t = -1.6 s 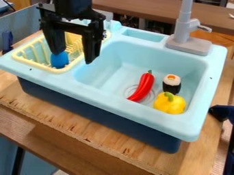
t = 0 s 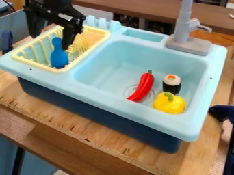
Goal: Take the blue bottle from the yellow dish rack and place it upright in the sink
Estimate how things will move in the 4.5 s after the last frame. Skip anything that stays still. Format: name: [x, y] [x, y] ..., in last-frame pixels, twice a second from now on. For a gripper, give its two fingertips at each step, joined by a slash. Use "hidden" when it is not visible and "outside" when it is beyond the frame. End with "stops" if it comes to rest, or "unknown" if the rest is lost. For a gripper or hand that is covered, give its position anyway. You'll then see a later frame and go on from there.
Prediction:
blue bottle: [60, 60] [60, 60] [60, 60] [71, 20] [99, 20] [109, 34] [115, 46] [118, 50] stops
black robot gripper: [35, 37]/[65, 49] [43, 46]/[70, 57] [49, 52]/[62, 57] [50, 20]/[64, 23] [92, 14]/[105, 13] [94, 22]/[106, 22] [104, 32]/[116, 32] [105, 33]/[121, 33] [100, 29]/[120, 29] [94, 26]/[119, 24]

